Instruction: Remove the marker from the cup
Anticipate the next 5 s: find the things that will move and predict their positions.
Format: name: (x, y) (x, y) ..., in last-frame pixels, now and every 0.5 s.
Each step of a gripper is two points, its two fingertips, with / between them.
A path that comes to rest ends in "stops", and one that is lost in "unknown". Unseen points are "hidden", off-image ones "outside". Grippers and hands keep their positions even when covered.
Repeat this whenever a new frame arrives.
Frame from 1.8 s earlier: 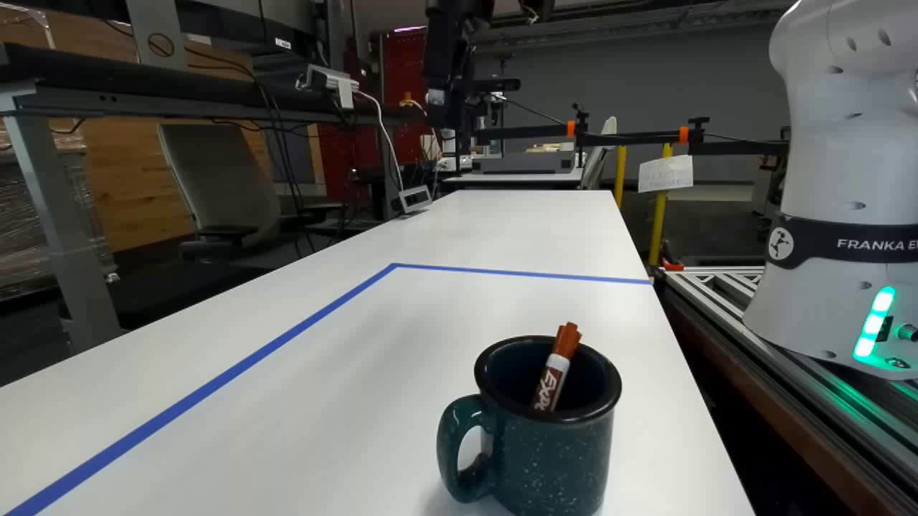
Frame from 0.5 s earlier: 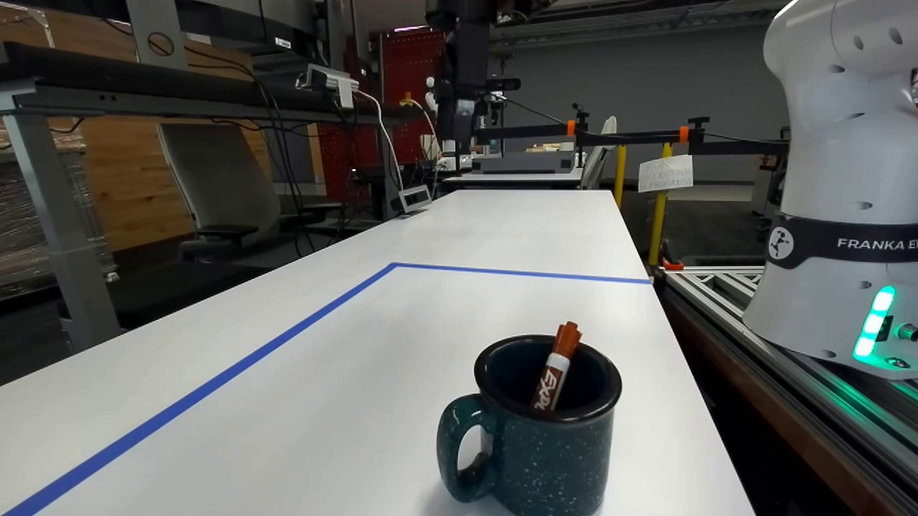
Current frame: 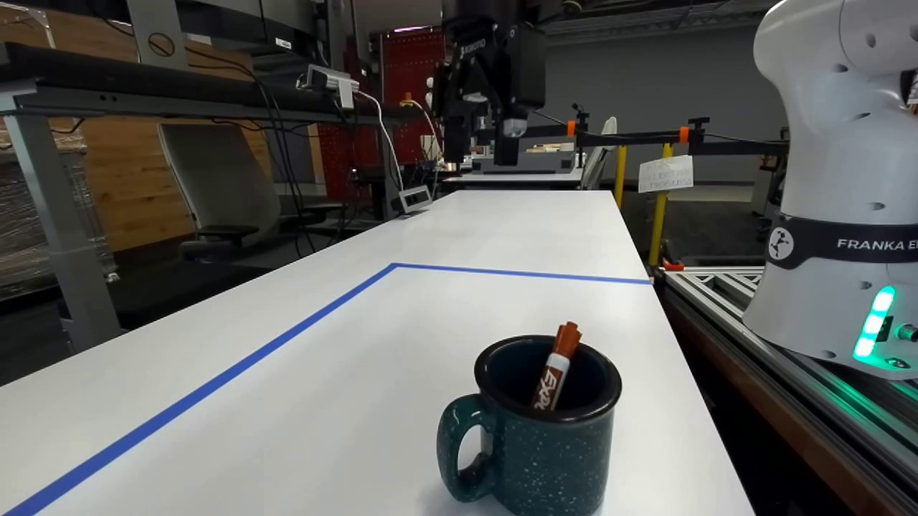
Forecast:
gripper: (455, 164)/(504, 168) (455, 171)/(508, 177) (436, 169)/(509, 172) (466, 197)/(566, 197) (496, 241)/(612, 242) (490, 284)/(603, 293) (500, 327)/(574, 340) (499, 343)/(569, 358) (497, 345)/(559, 359) (517, 359)/(590, 375) (552, 359)/(638, 379)

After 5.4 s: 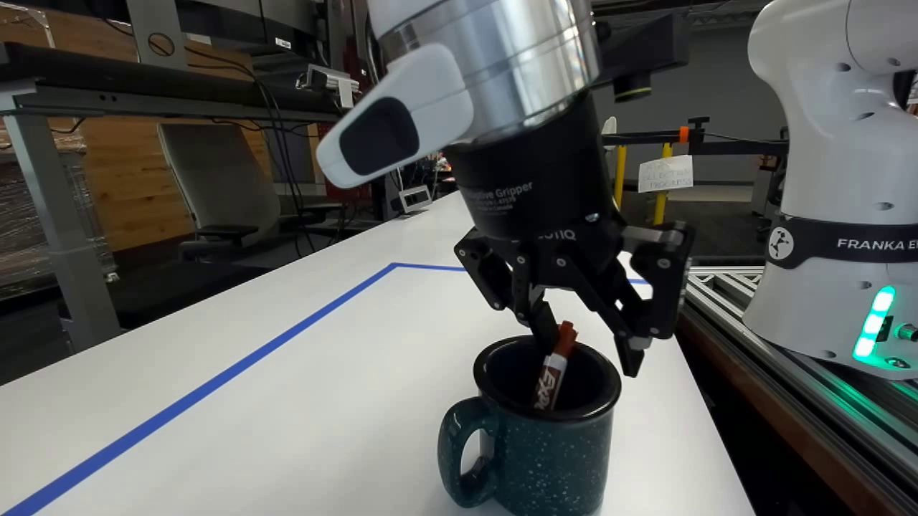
brown Expo marker: (545, 394) (545, 394) (551, 395) (552, 396) (562, 380) (598, 297) (601, 239) (560, 247) (501, 299) (480, 356) (481, 386)
gripper: (552, 347)/(629, 364) (542, 332)/(611, 348) (560, 337)/(582, 342) (561, 337)/(582, 342) (566, 334)/(586, 338) (607, 235)/(629, 237) (638, 165)/(657, 166) (591, 206)/(603, 211) (532, 266)/(542, 274) (513, 328)/(522, 336) (518, 357)/(528, 365)

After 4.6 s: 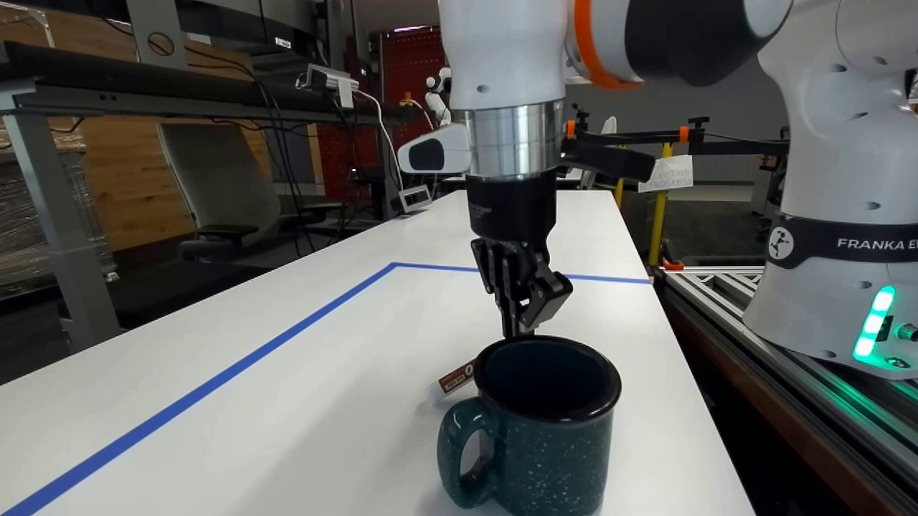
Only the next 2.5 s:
brown Expo marker: (478, 367) (482, 391) (483, 400) stops
gripper: (514, 337)/(523, 345) (516, 356)/(528, 365) (500, 310)/(543, 337) (518, 243)/(562, 266) (545, 230)/(565, 237) (550, 228)/(563, 233)

